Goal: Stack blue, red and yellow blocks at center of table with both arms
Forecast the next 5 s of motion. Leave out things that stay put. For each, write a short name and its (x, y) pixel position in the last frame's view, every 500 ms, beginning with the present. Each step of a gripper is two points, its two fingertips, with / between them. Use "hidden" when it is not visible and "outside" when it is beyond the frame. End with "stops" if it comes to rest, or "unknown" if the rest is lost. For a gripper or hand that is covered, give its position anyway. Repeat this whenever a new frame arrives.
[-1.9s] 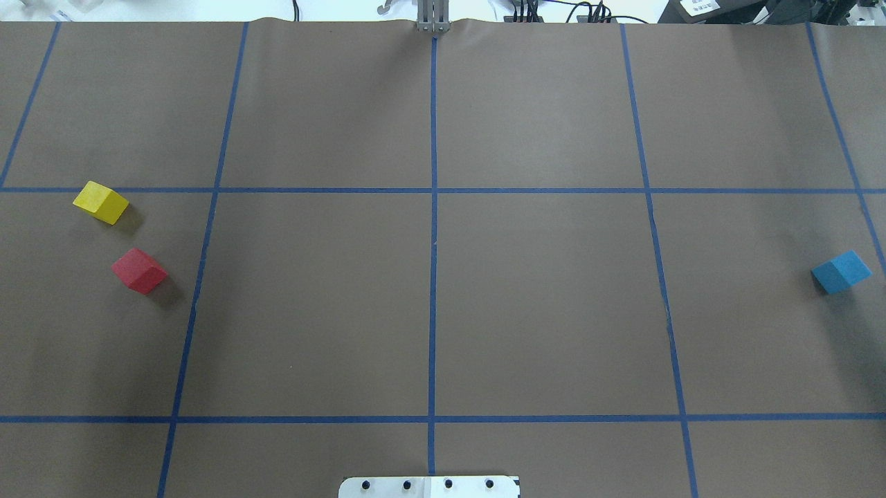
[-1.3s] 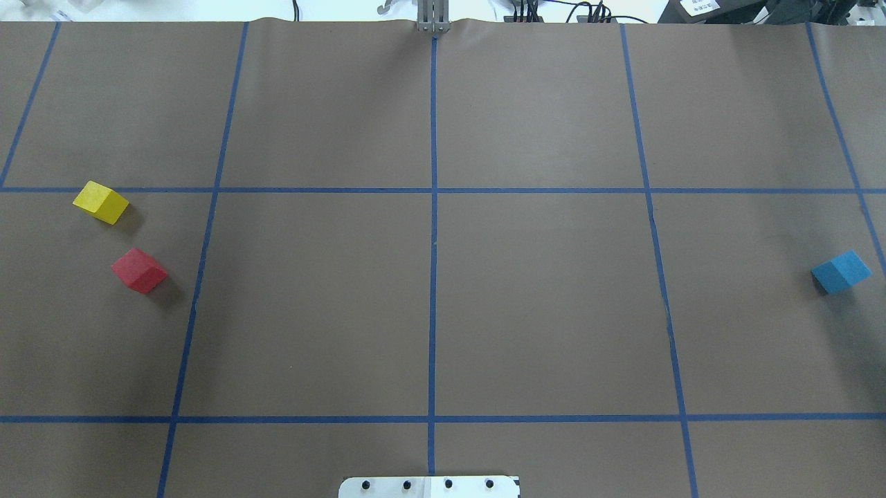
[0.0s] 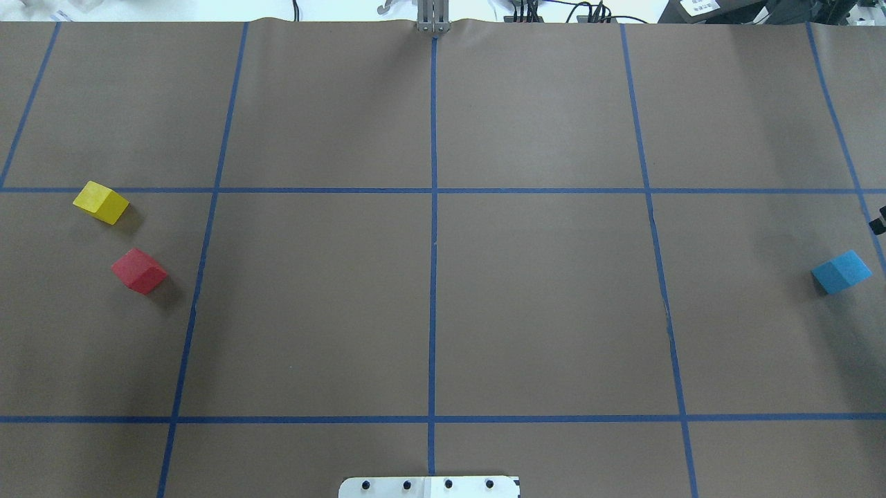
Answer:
blue block: (840, 273) (840, 273) (840, 273) (840, 273) (840, 273) (840, 273) (838, 273) (819, 260) (728, 232) (566, 231) (454, 237)
robot's right gripper: (879, 228)/outside (846, 249)/outside (835, 262)/(879, 244) (837, 273)/(876, 253) (837, 278)/(875, 257) (825, 284)/(858, 262) (829, 289)/(858, 267) (820, 276)/(840, 261) (724, 231)/(748, 223) (544, 240)/(571, 240) (440, 240)/(469, 242)

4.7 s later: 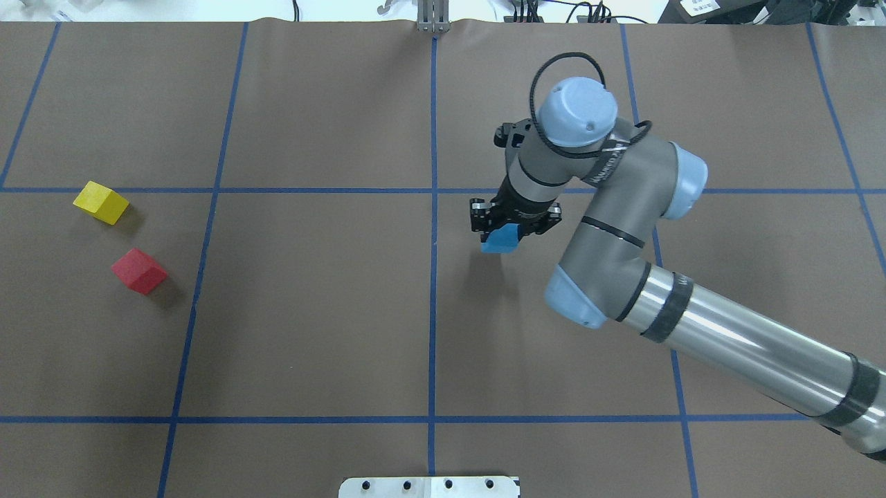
blue block: (500, 237) (448, 237) (437, 238) stops
robot's right gripper: (487, 240)/(515, 241) (430, 242)/(459, 244) (424, 243)/(453, 244) (422, 243)/(450, 244) (421, 243)/(450, 244) (422, 244)/(451, 244) (422, 243)/(450, 244) (419, 243)/(447, 243) (418, 242)/(451, 243) (408, 233)/(455, 235) (457, 215)/(508, 219)

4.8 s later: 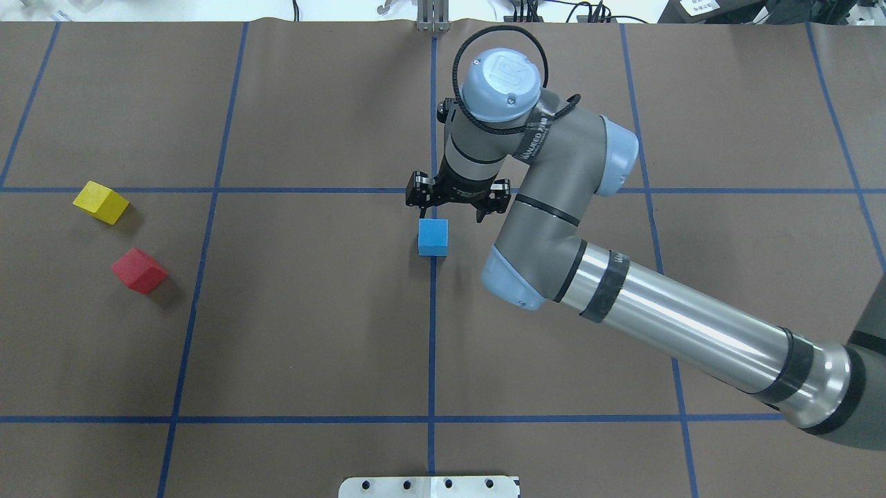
red block: (140, 271) (140, 271) (140, 271) (140, 271) (140, 271) (139, 272) (138, 273) (141, 272) (174, 258) (283, 234) (379, 234)
robot's left gripper: outside outside/(37, 221) (85, 258)/(137, 234) (120, 280)/(170, 253) (107, 291)/(158, 264) (109, 291)/(159, 264) (110, 291)/(160, 264) (125, 287)/(157, 270) (154, 271)/(183, 256) (270, 244)/(304, 233) (371, 237)/(404, 237)
robot's right gripper: (428, 216)/(479, 220) (510, 219)/(561, 223) (548, 225)/(599, 228) (555, 227)/(606, 230) (556, 227)/(608, 231) (556, 227)/(608, 231) (559, 228)/(611, 231) (562, 230)/(613, 233) (568, 228)/(619, 232) (635, 229)/(687, 227) (719, 224)/(771, 219)

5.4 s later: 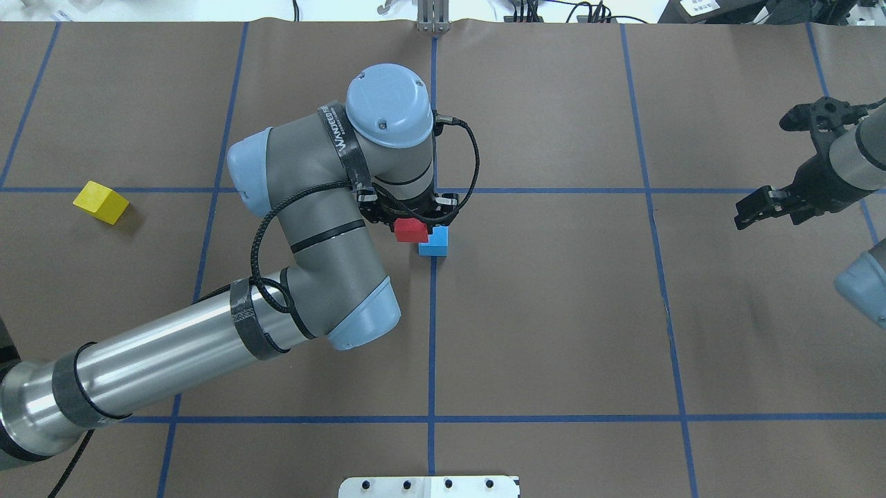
red block: (411, 224) (423, 220) (428, 220) (431, 223) stops
robot's left gripper: (397, 228)/(429, 230) (410, 224)/(441, 226) (414, 223)/(445, 225) (418, 227)/(449, 229) stops

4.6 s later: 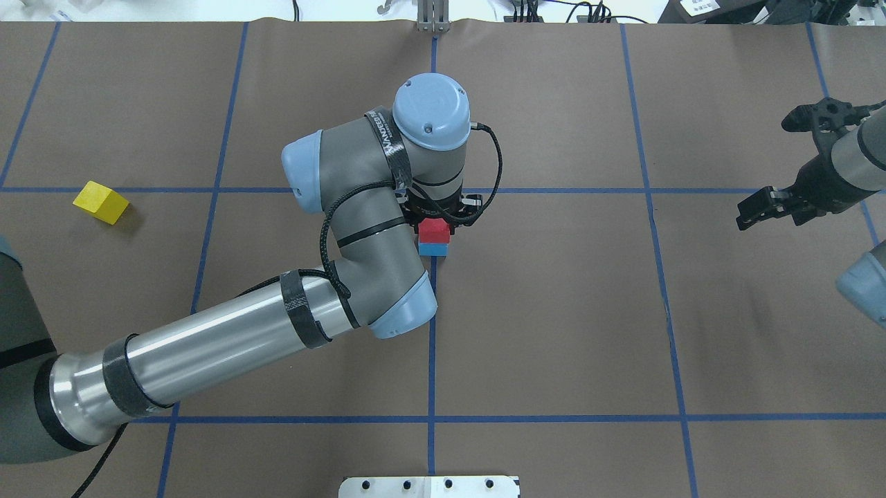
robot's left gripper: (420, 230)/(450, 231) (423, 229)/(453, 230) (421, 229)/(452, 230) (415, 231)/(446, 231) (415, 231)/(446, 232) (417, 231)/(447, 232) (417, 231)/(448, 232) (417, 232)/(448, 233) (418, 233)/(449, 234) (408, 230)/(461, 232) (380, 214)/(436, 217)

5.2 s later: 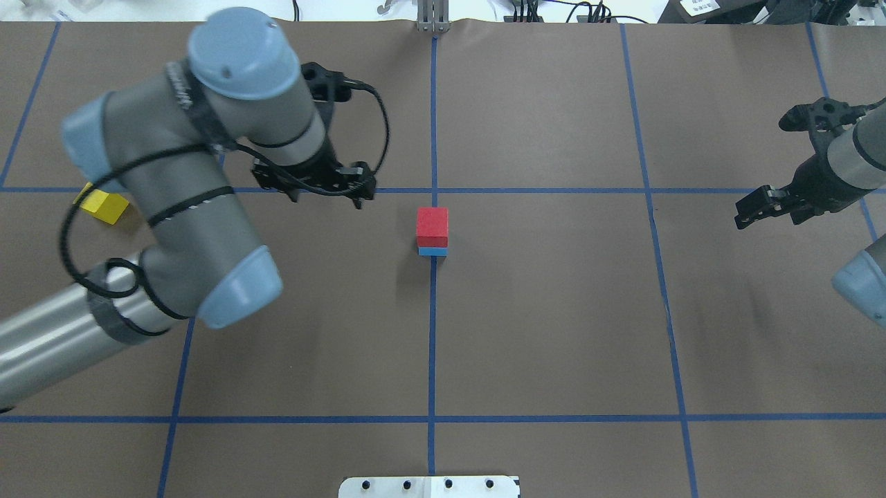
yellow block: (101, 202) (101, 202) (101, 202) (101, 202) (101, 202) (101, 202) (101, 203) (121, 200) (198, 184) (314, 218) (390, 218)
robot's left gripper: (309, 199)/(367, 205) (123, 140)/(175, 164) (65, 145)/(105, 173) (57, 170)/(100, 190) (66, 177)/(110, 192) (87, 192)/(128, 208) (87, 199)/(124, 213) (98, 204)/(121, 212) (167, 170)/(197, 174) (301, 221)/(334, 221) (379, 221)/(412, 220)

